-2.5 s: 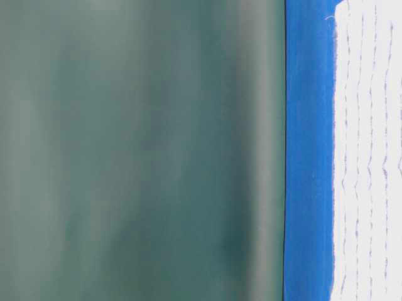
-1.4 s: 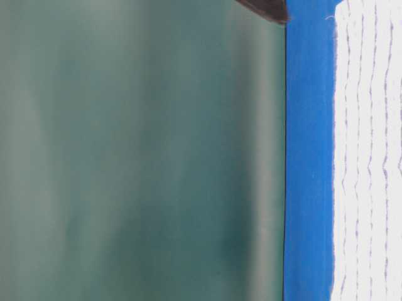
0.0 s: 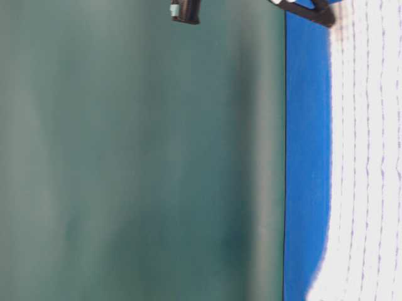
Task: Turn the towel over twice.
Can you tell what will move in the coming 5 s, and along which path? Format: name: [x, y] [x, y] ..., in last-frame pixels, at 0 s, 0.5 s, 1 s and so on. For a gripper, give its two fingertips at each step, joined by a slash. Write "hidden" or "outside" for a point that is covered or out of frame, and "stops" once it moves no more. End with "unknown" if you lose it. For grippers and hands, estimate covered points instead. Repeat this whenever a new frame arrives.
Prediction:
blue-striped white towel: [367, 157] [322, 161] [299, 160] [289, 156] [280, 151] [302, 153] [332, 157] [362, 160] [368, 161] stops
right gripper: [333, 23]/[331, 26] [250, 40]/[248, 43] [211, 36]/[209, 39] [202, 20]/[199, 22] [192, 3]/[189, 4] outside outside outside outside outside [138, 14]/[131, 20]

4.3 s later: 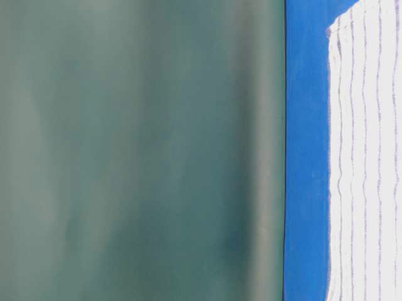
blue-striped white towel: [368, 161] [368, 161] [368, 161] [368, 161] [368, 161] [368, 161] [367, 161] [360, 160] [313, 162] [227, 168] [256, 162]
right gripper: outside [138, 14]/[131, 20] [142, 14]/[134, 20] [213, 24]/[207, 29] [298, 32]/[293, 36] [341, 34]/[337, 38] [336, 47]/[333, 51] [331, 33]/[328, 38] [244, 37]/[242, 40] [149, 36]/[147, 40] outside
left gripper: outside outside outside outside outside outside outside [310, 299]/[313, 300] [217, 280]/[221, 282] [128, 280]/[132, 282] outside

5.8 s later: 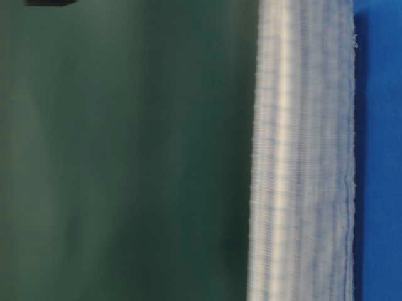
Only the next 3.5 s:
blue-striped white towel: [303, 152] [331, 156] [359, 159] [364, 159] stops
right gripper: outside outside outside outside outside [203, 1]/[191, 5] [124, 1]/[118, 7] outside

